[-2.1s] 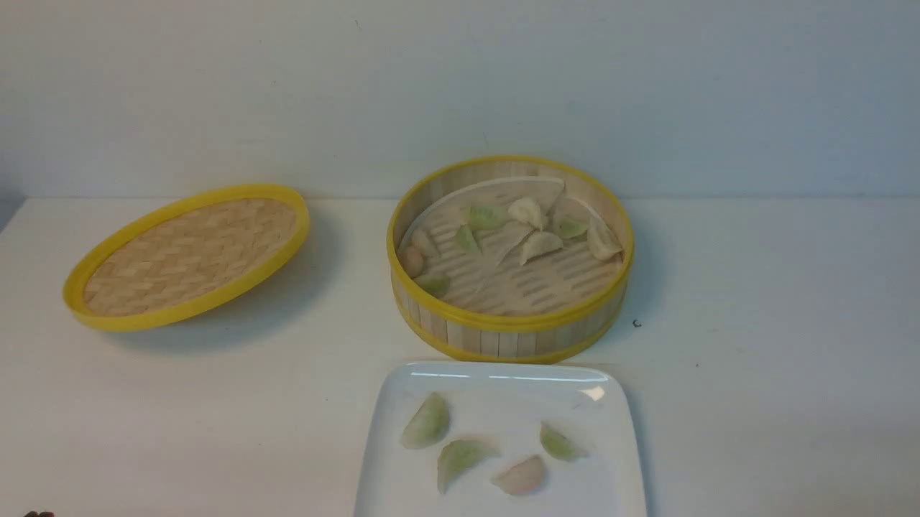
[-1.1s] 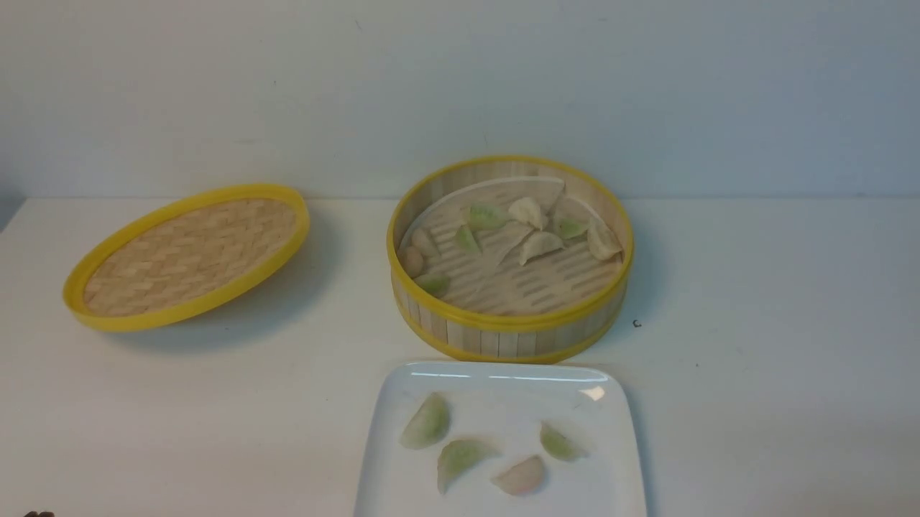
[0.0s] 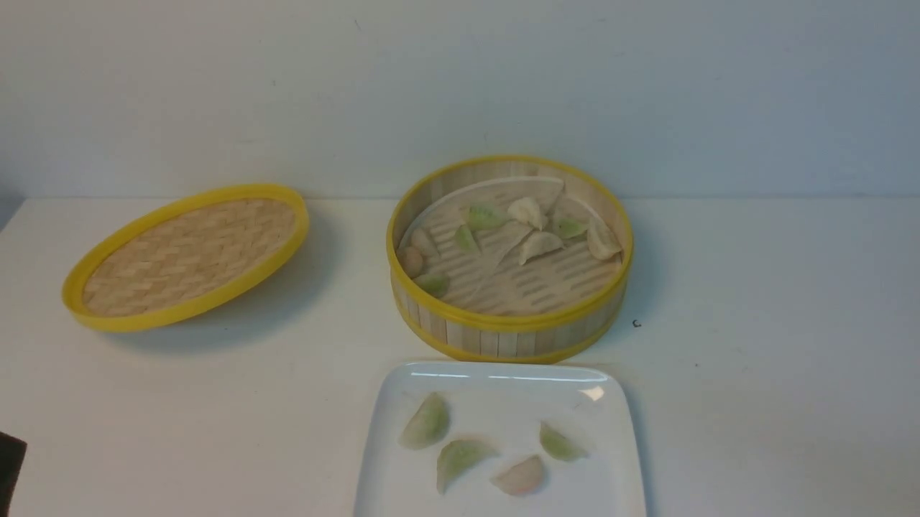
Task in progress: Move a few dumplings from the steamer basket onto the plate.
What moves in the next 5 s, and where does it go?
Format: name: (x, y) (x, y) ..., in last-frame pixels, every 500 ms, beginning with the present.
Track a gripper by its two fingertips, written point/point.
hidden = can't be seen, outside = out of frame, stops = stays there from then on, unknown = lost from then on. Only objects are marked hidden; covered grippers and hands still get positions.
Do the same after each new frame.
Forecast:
white dumpling: (602, 240) (602, 240) (602, 240) (603, 240) (603, 240) (605, 240) (611, 213) (601, 240) (581, 343) hidden hidden
robot's left gripper: (16, 442)/(16, 442) outside (182, 408)/(182, 408) (308, 386)/(308, 386) (320, 378)/(320, 378) (295, 390)/(295, 390) (296, 390)/(296, 390) (296, 390)/(296, 390) (297, 391)/(297, 391) (298, 391)/(298, 391) (356, 286)/(356, 286)
robot's right gripper: outside outside (867, 272)/(867, 272) (676, 197)/(678, 196) (583, 211)/(610, 197) (570, 243)/(600, 226) (586, 233)/(598, 226) (564, 157)/(578, 153) (525, 475)/(537, 464) outside (501, 458)/(540, 428)

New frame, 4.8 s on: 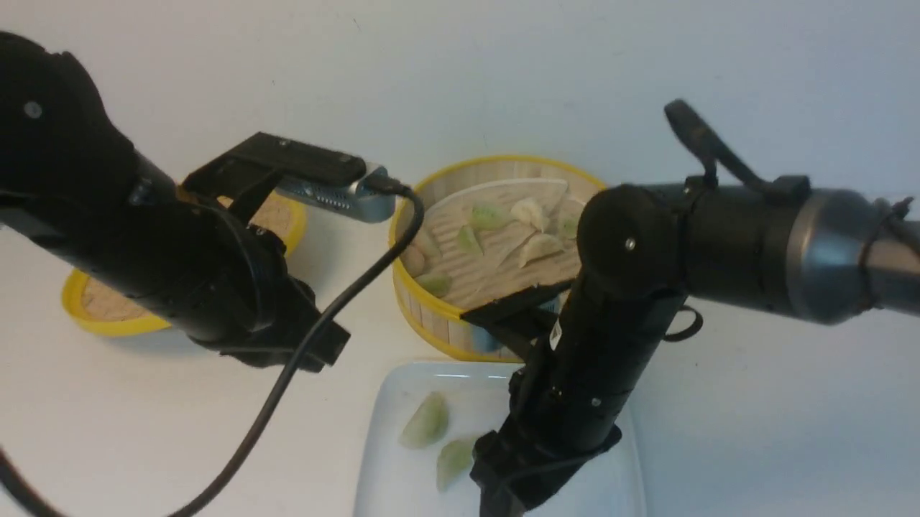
green dumpling: (467, 238) (467, 238) (467, 238) hidden hidden hidden hidden hidden hidden (415, 513) (415, 513)
robot's left gripper: (321, 357)/(321, 357) (415, 240)/(415, 240) (442, 222)/(466, 233) (449, 221)/(487, 240) (461, 236)/(474, 242) (462, 171)/(476, 177) (381, 293)/(397, 300) (403, 480)/(418, 492) (400, 464)/(437, 494) (401, 292)/(401, 292) (189, 313)/(189, 313)
robot's right gripper: outside/(541, 487) (579, 384)/(588, 376) (720, 306)/(720, 306) (759, 297)/(759, 297) (760, 296)/(760, 296) (755, 301)/(755, 301) (763, 294)/(764, 294) (765, 300)/(765, 300) (767, 301)/(767, 301) outside outside

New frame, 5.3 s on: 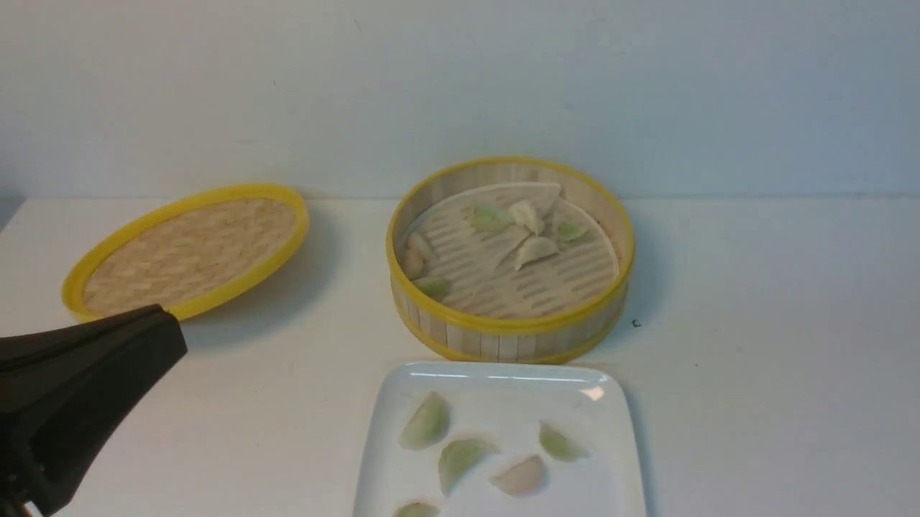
robot's left gripper: (179, 336)/(179, 336) (179, 334)/(179, 334) (175, 347)/(175, 347) (9, 446)/(9, 446) outside stops

